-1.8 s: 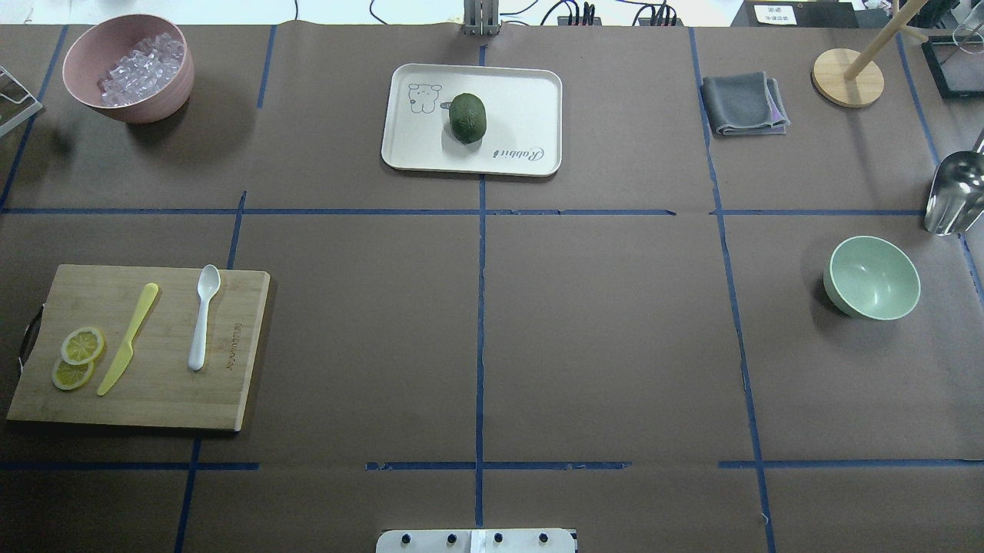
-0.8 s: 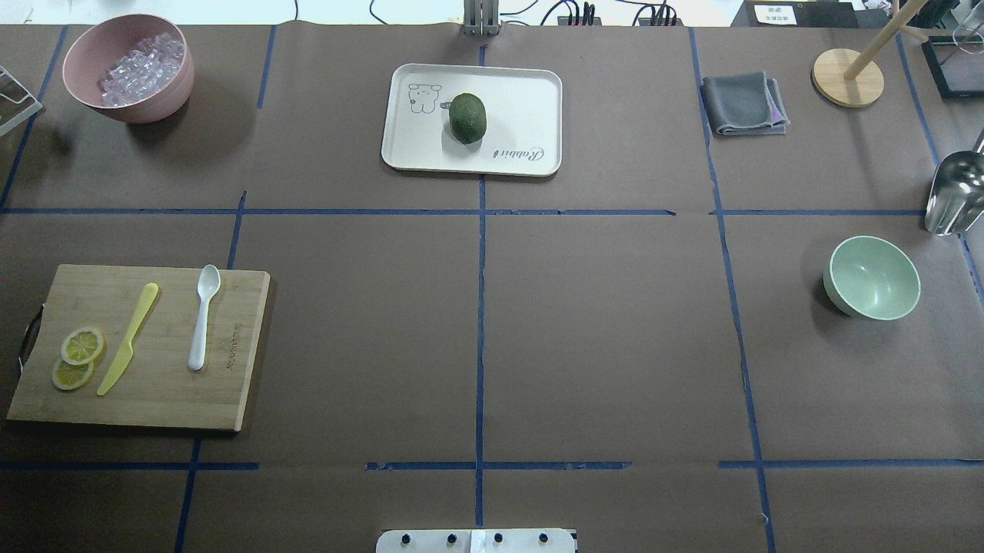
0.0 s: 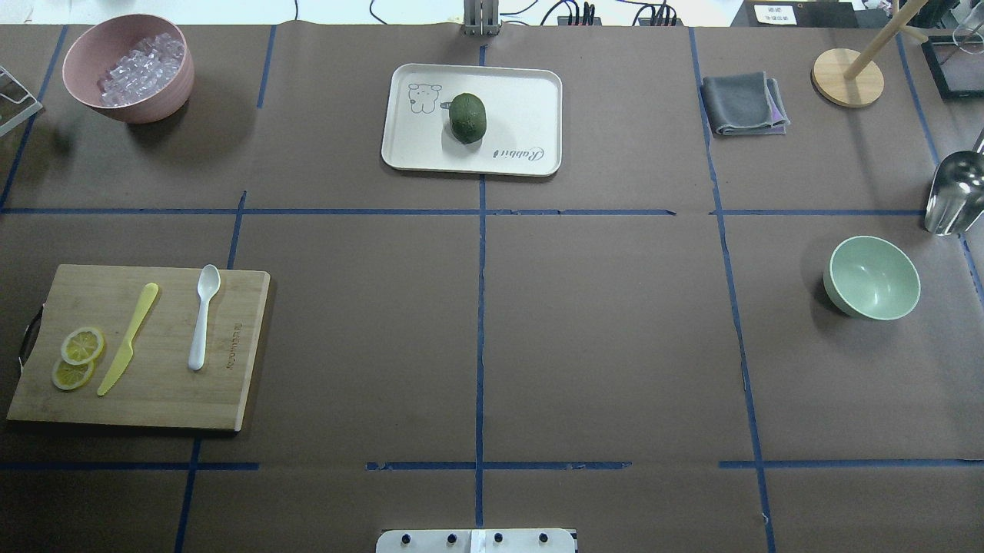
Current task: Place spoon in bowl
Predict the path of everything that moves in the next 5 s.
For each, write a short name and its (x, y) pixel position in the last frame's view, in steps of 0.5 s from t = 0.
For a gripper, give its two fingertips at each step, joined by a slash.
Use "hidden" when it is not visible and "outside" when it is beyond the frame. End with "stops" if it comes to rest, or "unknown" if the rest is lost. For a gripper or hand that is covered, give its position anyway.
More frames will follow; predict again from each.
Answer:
green bowl: (872, 278) (872, 278) (872, 278) (872, 278) (872, 278) (870, 270) (845, 234) (744, 203) (604, 237) (534, 264) (510, 277)
robot's right gripper: outside outside (952, 236)/outside (905, 269)/(957, 272) (883, 279)/(933, 282) (891, 279)/(903, 280) (894, 250)/(896, 250) (781, 214)/(783, 215) (637, 237)/(640, 237) (557, 295)/(560, 295) (520, 303)/(523, 304)

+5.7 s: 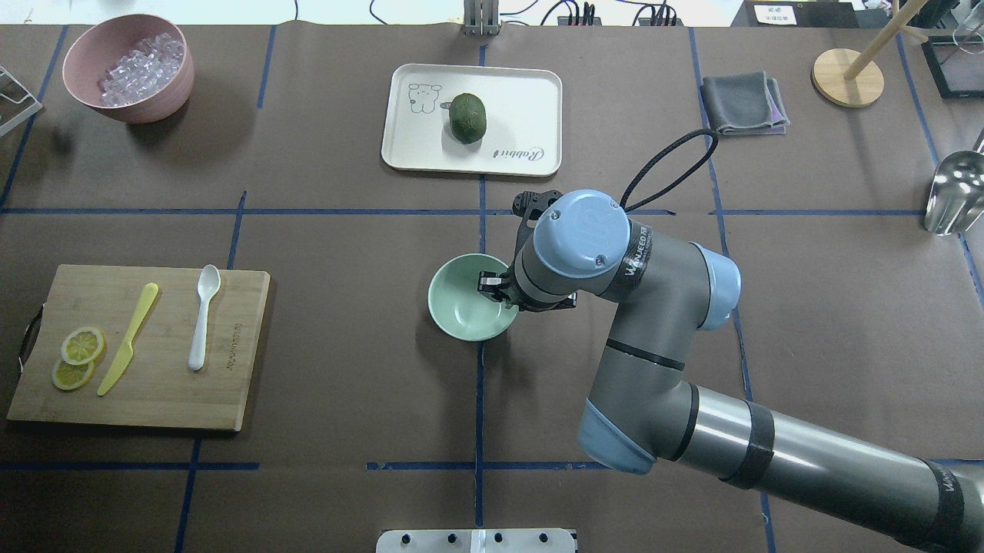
robot's left gripper: outside outside outside outside/(51, 216) (118, 281)/(181, 276) (156, 309)/(214, 306) (175, 315)/(228, 312) (182, 319)/(229, 317) (181, 320)/(226, 318) (188, 320)/(220, 319) (200, 319)/(210, 319)
robot's right gripper: (510, 302)/(520, 304) (491, 280)/(539, 289) (553, 236)/(615, 245) (638, 206)/(703, 204) (732, 185)/(796, 178) (767, 182)/(831, 173) stops

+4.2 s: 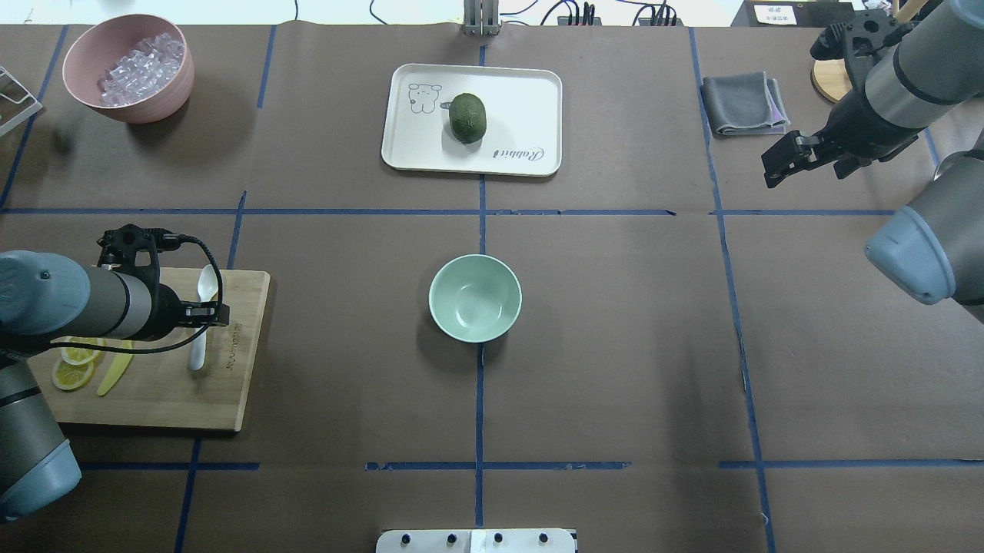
white spoon: (203, 315) (203, 314) (203, 313) (284, 314) (384, 315) (439, 315) (485, 315) stops
robot's left gripper: (183, 320)/(224, 319) (195, 321)/(215, 320) (200, 319)/(210, 318) (252, 314)/(263, 313) (385, 322)/(396, 318) (470, 319)/(480, 314) (481, 318)/(492, 313) (442, 317)/(498, 292) (310, 276)/(374, 261) (142, 245)/(210, 238) outside/(23, 223)
robot's right gripper: (769, 182)/(833, 173) (770, 182)/(834, 173) (771, 182)/(836, 173) (822, 177)/(886, 167) (931, 189)/outside (978, 199)/outside (979, 198)/outside (980, 201)/outside outside outside outside

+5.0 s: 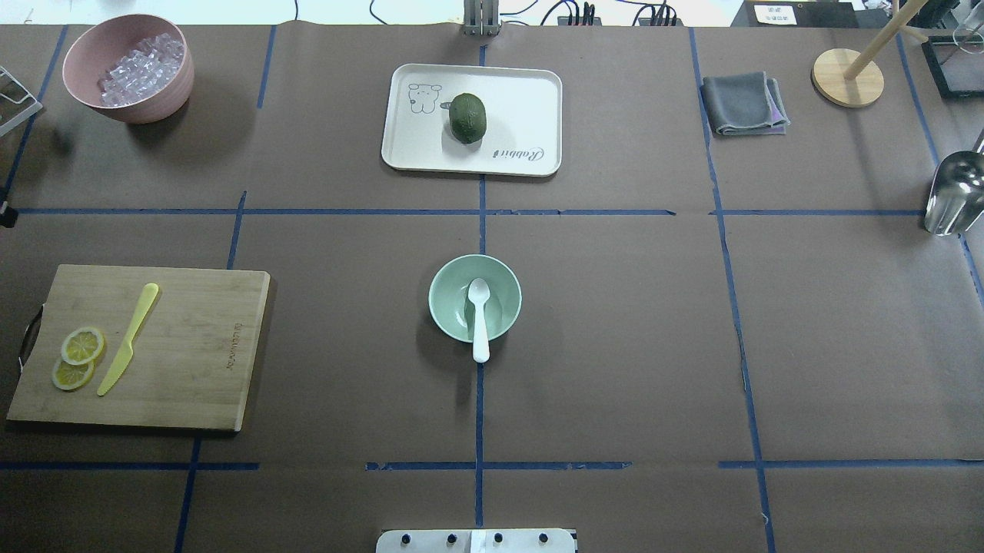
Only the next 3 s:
robot's left gripper: outside/(13, 222) outside outside outside outside stops

